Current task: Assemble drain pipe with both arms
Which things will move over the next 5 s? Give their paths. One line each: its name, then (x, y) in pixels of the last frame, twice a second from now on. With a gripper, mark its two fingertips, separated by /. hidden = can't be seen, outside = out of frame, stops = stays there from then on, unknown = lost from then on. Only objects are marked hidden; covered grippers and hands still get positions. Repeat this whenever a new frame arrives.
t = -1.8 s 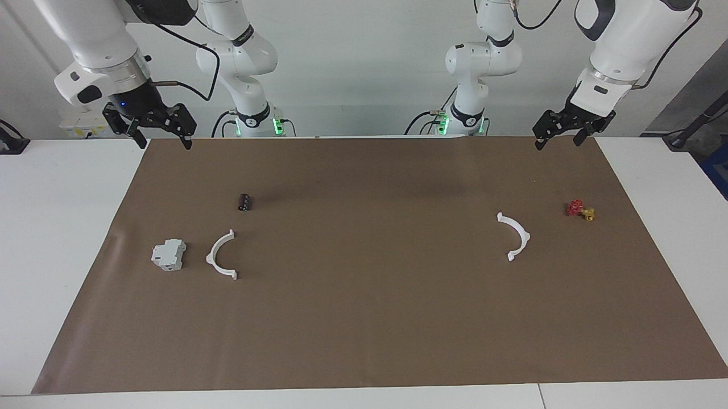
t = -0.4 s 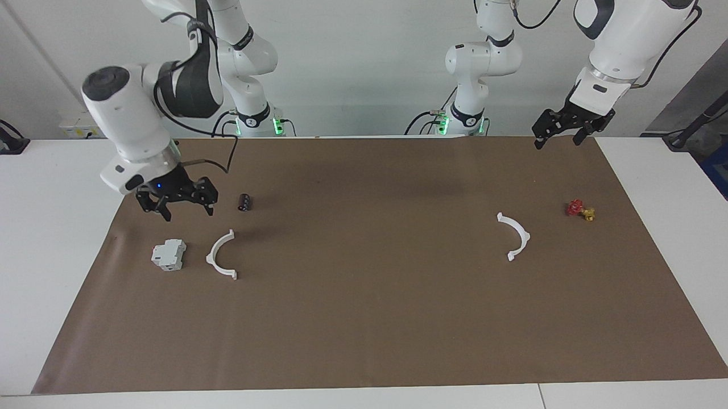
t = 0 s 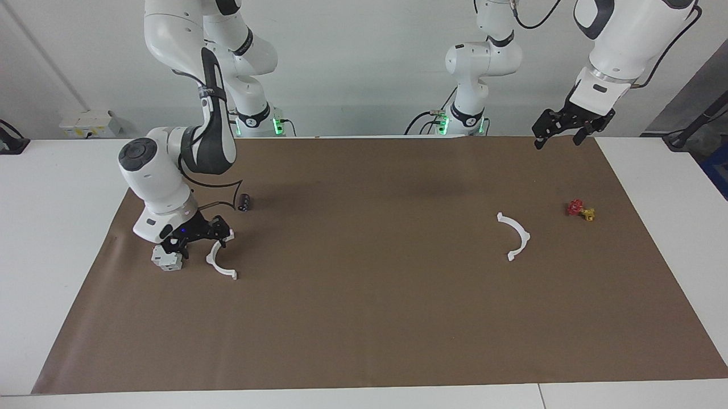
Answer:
white half-ring pipe clamp: (221, 254) (221, 254) (221, 254) (219, 257) (280, 247) (336, 232) (349, 234) (356, 236) stops
robot's left gripper: (542, 145)/(578, 141) (542, 145)/(578, 141) (542, 145)/(578, 140) (543, 145)/(579, 140) (543, 145)/(579, 140) (543, 145)/(579, 140) (543, 145)/(579, 141) (552, 159)/(586, 153) (547, 190)/(578, 183) (547, 203)/(576, 195) (547, 205)/(576, 198)
robot's right gripper: (187, 255)/(221, 245) (194, 265)/(225, 254) (201, 265)/(216, 259) (203, 266)/(211, 264) (259, 254)/(267, 253) (321, 237)/(328, 236) (341, 240)/(347, 239) stops

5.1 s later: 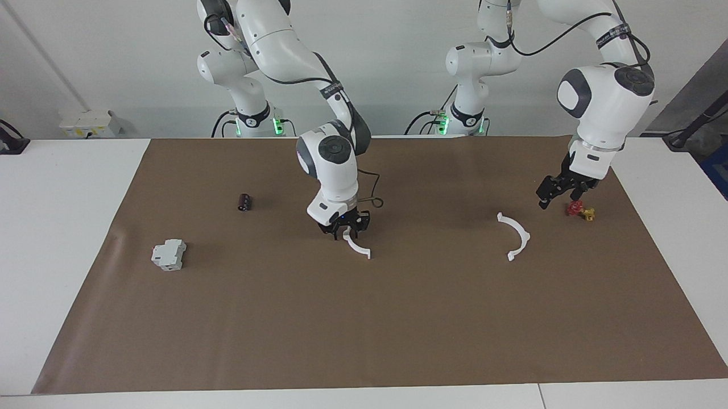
white half-ring pipe clamp: (514, 236) (514, 236) (514, 236) (514, 236) (514, 236) (514, 236) (510, 236) (465, 237) (423, 237) (394, 237) (387, 235)
robot's left gripper: (547, 207)/(576, 199) (539, 220)/(566, 212) (524, 224)/(547, 214) (511, 230)/(531, 218) (510, 232)/(529, 221) (515, 231)/(522, 227) (514, 231)/(515, 230) (467, 231)/(469, 230) (416, 220)/(418, 219) (395, 230)/(396, 229) (387, 226)/(388, 225)
robot's right gripper: (337, 239)/(356, 237) (295, 239)/(328, 239) (228, 228)/(263, 231) (177, 202)/(212, 206) (142, 188)/(180, 191) (138, 155)/(181, 157) (165, 146)/(208, 147) (156, 144)/(198, 145) stops

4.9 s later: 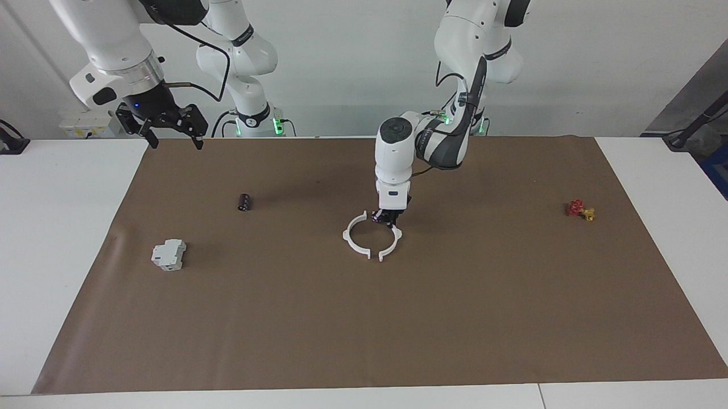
robot's left gripper: (389, 227)/(391, 226) (383, 224)/(384, 223) (382, 226)/(383, 225) (382, 227)/(383, 225) (381, 227)/(382, 226) (376, 231)/(391, 220) (376, 231)/(398, 215) (442, 209)/(471, 196) (534, 173)/(569, 167) (552, 154)/(588, 152) (546, 165)/(582, 163)

